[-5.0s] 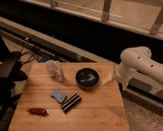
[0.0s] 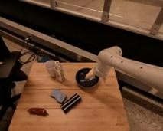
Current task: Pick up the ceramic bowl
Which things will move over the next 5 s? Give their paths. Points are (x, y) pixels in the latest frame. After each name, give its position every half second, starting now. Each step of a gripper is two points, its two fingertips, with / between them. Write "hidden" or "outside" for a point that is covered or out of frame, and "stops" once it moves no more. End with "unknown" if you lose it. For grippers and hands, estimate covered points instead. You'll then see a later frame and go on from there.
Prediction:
robot's right gripper: (88, 79)/(104, 82) (88, 78)/(104, 81) (88, 78)/(104, 82) (88, 79)/(104, 82) (88, 79)/(104, 82) (88, 79)/(104, 82) (88, 79)/(104, 82) (88, 80)/(103, 84) (88, 84)/(103, 87) (92, 84)/(99, 86) (94, 84)/(97, 84)

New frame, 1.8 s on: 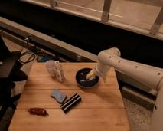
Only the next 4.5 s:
black ceramic bowl: (87, 78) (87, 78) (87, 78) (87, 78) (87, 78) (87, 78) (85, 80) (83, 81) (83, 78) (83, 76)
robot's right gripper: (88, 79)/(104, 82) (88, 79)/(104, 82) (88, 79)/(103, 82) (88, 79)/(104, 83) (88, 84)/(103, 87) (90, 83)/(101, 86) (94, 84)/(96, 85) (94, 81)/(96, 82) (94, 76)/(97, 77) (95, 75)/(97, 76)

